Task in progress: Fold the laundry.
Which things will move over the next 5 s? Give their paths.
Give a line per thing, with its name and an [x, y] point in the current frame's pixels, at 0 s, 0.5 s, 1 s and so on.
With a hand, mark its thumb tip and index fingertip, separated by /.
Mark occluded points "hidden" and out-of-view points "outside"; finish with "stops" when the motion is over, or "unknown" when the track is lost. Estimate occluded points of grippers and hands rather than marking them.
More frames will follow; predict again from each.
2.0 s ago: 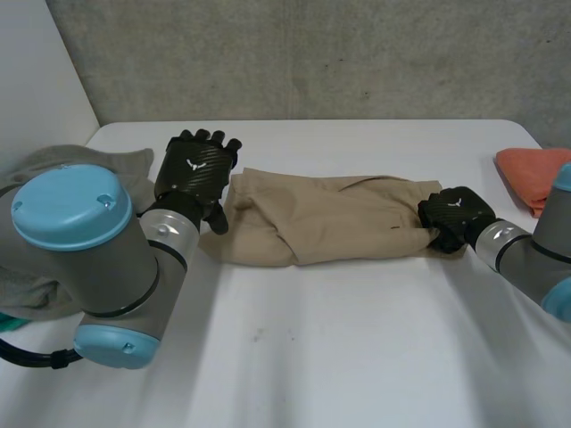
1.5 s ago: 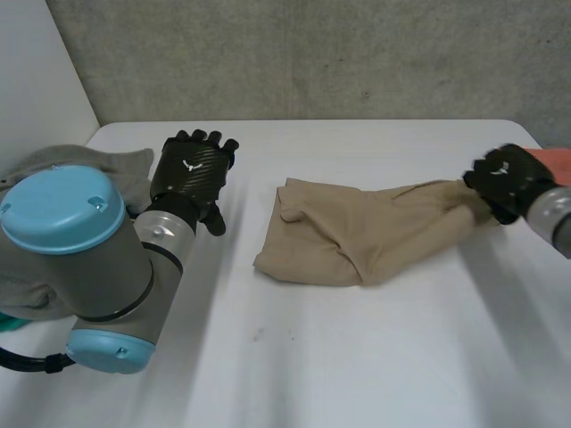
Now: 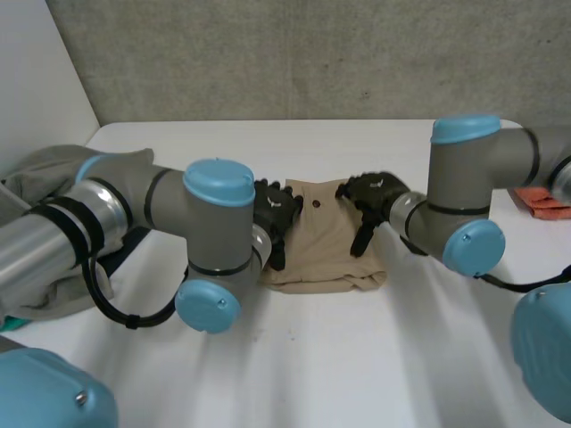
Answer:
tan shorts: [320, 237] [316, 237] [311, 235] [319, 211] [389, 92] [533, 113] [540, 167] stops
grey towel: [68, 228] [68, 228] [68, 228] [68, 228] [68, 228] [68, 228] [68, 228] [68, 228] [89, 204] [241, 211] [423, 276]
left robot hand: [277, 267]/[300, 199] [295, 250]/[343, 171] [305, 238]/[369, 152] [300, 229]/[364, 139] [276, 193]/[335, 95] [282, 207]/[340, 109] [282, 212]/[337, 115] [229, 197]/[271, 102] [92, 156]/[98, 94] [213, 179]/[231, 121] [335, 286]/[368, 208]
right robot hand: [355, 254]/[337, 195] [348, 278]/[323, 212] [341, 282]/[314, 213] [348, 240]/[326, 178] [419, 105]/[410, 68] outside outside outside [471, 169]/[452, 84] [454, 212]/[430, 132] [479, 234]/[447, 160]

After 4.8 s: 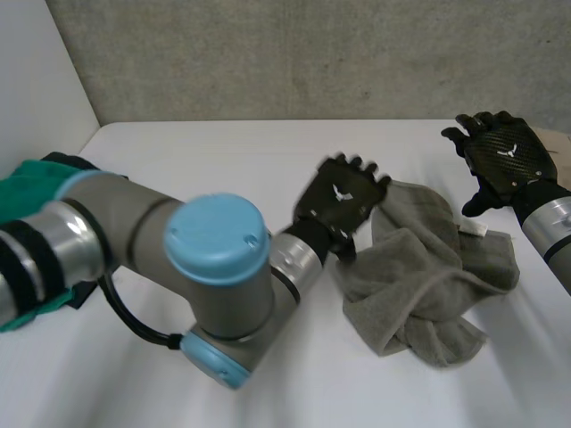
grey towel: [423, 276] [422, 275] [422, 276] [418, 273] [418, 269] [422, 263] [417, 255] [377, 234] [336, 214] [310, 201] [318, 194]
left robot hand: [349, 260]/[387, 180] [315, 325]/[338, 250] [366, 345]/[382, 291] [335, 271]/[345, 223] [327, 245]/[337, 200] [350, 268]/[361, 225] [358, 275]/[372, 232] [312, 217]/[329, 167] [266, 159]/[287, 102] [251, 122]/[274, 56] [236, 141]/[259, 78]
right robot hand: [464, 212]/[443, 132] [502, 266]/[452, 202] [478, 279]/[452, 247] [479, 228]/[467, 210] [482, 209]/[474, 195] [480, 222]/[471, 209] [476, 233]/[466, 217] [461, 240]/[448, 206] [446, 247]/[431, 195] [359, 251]/[361, 187] [384, 225]/[380, 182]

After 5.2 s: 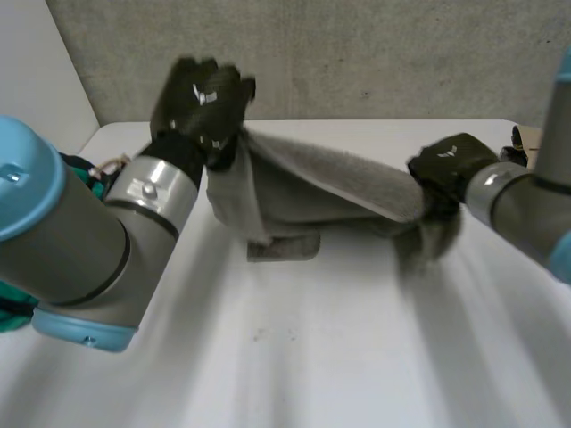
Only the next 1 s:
grey towel: [328, 193] [344, 208] [360, 224]
left robot hand: [227, 162]/[250, 103] [242, 206]/[264, 154] [257, 250]/[277, 206]
right robot hand: [428, 208]/[415, 180] [424, 229]/[408, 204] [420, 251]/[402, 229]

